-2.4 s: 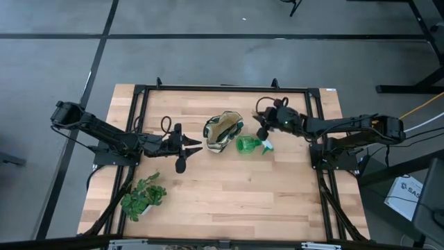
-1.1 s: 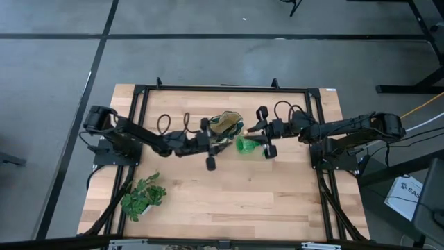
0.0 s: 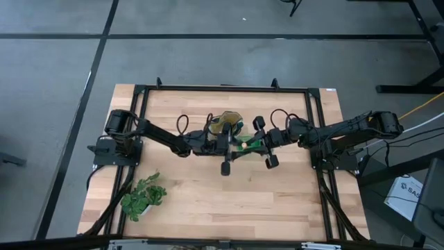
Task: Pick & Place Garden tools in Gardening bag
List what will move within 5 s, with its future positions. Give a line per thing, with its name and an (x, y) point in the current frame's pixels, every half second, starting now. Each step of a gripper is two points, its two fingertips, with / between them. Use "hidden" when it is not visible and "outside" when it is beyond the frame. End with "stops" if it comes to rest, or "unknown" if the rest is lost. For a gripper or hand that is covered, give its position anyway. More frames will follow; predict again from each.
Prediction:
small wooden-handled trowel: (243, 147) (241, 144) (213, 131) (213, 128) (210, 126) (202, 125) (194, 124) (191, 124) (196, 127) (195, 134) (190, 143)
robot's left gripper: (251, 147)/(251, 152) (246, 145)/(246, 148) (220, 126)/(221, 129) (218, 121)/(219, 124) (220, 123)/(220, 126) (226, 119)/(227, 123) (205, 114)/(206, 118) (197, 119)/(197, 123) (201, 122)/(202, 125) (202, 128)/(202, 132) (194, 141)/(194, 144)
robot's right gripper: (243, 149)/(242, 145) (241, 148)/(240, 141) (240, 140)/(239, 131) (240, 136)/(240, 128) (241, 131)/(241, 124) (242, 125)/(243, 117) stops

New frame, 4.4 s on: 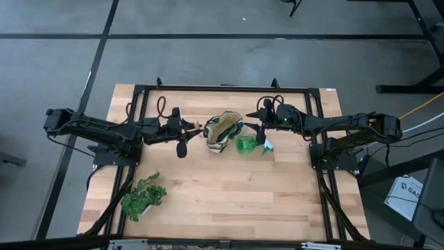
small wooden-handled trowel: (196, 131) (191, 143) (184, 144) (178, 145) (174, 145) stops
robot's left gripper: (202, 126)/(203, 130) (196, 139)/(197, 142) (188, 143)/(189, 146) (181, 142)/(183, 144) (177, 141)/(179, 143) (177, 141)/(179, 143) (181, 138)/(184, 142) (181, 133)/(184, 138) (181, 137)/(183, 142) (180, 140)/(182, 144) (179, 143)/(181, 148)

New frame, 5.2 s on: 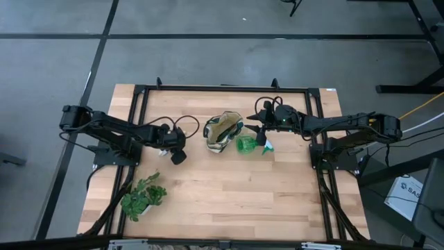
small wooden-handled trowel: (172, 145) (171, 146) (171, 146) (171, 146) (171, 146) (171, 145) (177, 142) (184, 137) (194, 132) (202, 128) (212, 130)
robot's left gripper: (178, 143)/(181, 148) (180, 141)/(183, 145) (174, 137)/(178, 140) (174, 137)/(178, 141) (171, 139)/(175, 142) (174, 141)/(175, 142) (184, 137)/(185, 138) (188, 132)/(189, 134) (197, 129)/(198, 131) (205, 122)/(206, 125) (215, 125)/(216, 128)
robot's right gripper: (245, 125)/(247, 118) (245, 125)/(247, 118) (245, 125)/(247, 118) (245, 125)/(247, 118) (245, 125)/(247, 118) (245, 125)/(247, 118) (245, 125)/(247, 118) (245, 125)/(247, 118) (242, 127)/(243, 120) (240, 125)/(241, 117) (223, 129)/(223, 121)

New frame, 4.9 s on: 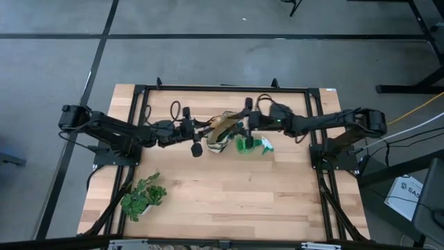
small wooden-handled trowel: (211, 129) (219, 131) (221, 131) (228, 127) stops
robot's left gripper: (213, 125)/(213, 128) (220, 129)/(221, 132) (220, 130)/(221, 134) (210, 132)/(211, 138) (195, 141)/(196, 146) (196, 146)/(197, 151) stops
robot's right gripper: (227, 127)/(227, 118) (217, 133)/(217, 125) (218, 130)/(217, 127) (229, 122)/(229, 119) (227, 121)/(227, 118) (226, 118)/(226, 116) (225, 122)/(226, 114) (235, 124)/(236, 115) (252, 140)/(252, 132) (263, 142)/(265, 134) (260, 143)/(260, 135)

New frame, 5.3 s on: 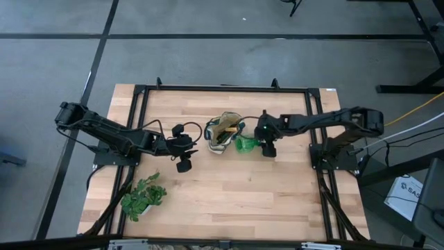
green spray bottle: (252, 144) (250, 143) (253, 149) (246, 140) (239, 131) (233, 124) (229, 121) (226, 120) (226, 121) stops
robot's right gripper: (259, 145)/(259, 137) (257, 146)/(256, 141) (261, 153)/(260, 148) (257, 154)/(255, 149) (242, 144)/(240, 138) (239, 115)/(239, 111) (238, 112)/(237, 109) (234, 111)/(232, 107) (234, 114)/(233, 109) stops

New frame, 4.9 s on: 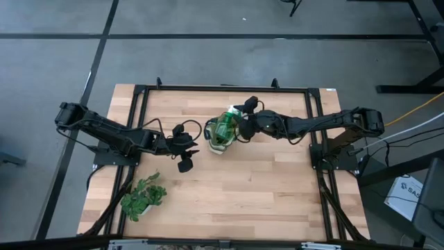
robot's left gripper: (198, 146)/(199, 151) (198, 146)/(199, 151) (199, 146)/(200, 151) (199, 146)/(200, 151) (197, 144)/(197, 150) (190, 150)/(189, 156) (189, 148)/(189, 154) (185, 145)/(185, 152) stops
robot's right gripper: (234, 117)/(234, 108) (228, 131)/(229, 118) (223, 134)/(224, 122) (228, 140)/(229, 128) (236, 135)/(236, 123) (256, 140)/(256, 130) (262, 142)/(262, 131) stops

